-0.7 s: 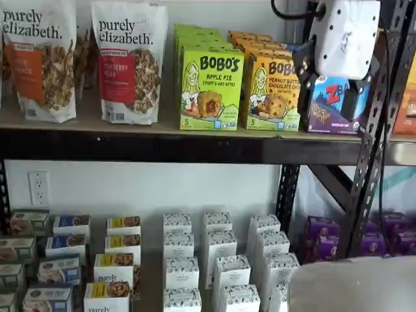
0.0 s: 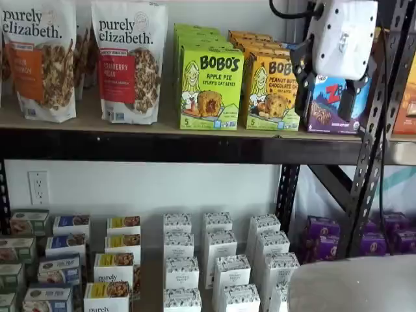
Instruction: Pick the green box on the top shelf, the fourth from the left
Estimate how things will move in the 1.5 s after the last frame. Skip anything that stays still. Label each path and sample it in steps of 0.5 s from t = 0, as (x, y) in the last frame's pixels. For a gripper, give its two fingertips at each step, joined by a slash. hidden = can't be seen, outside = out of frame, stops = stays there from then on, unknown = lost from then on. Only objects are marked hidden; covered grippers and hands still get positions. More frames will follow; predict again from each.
white gripper with black fingers: (300, 115)/(344, 120) (293, 118)/(336, 121) (281, 117)/(323, 119) (270, 114)/(312, 116)

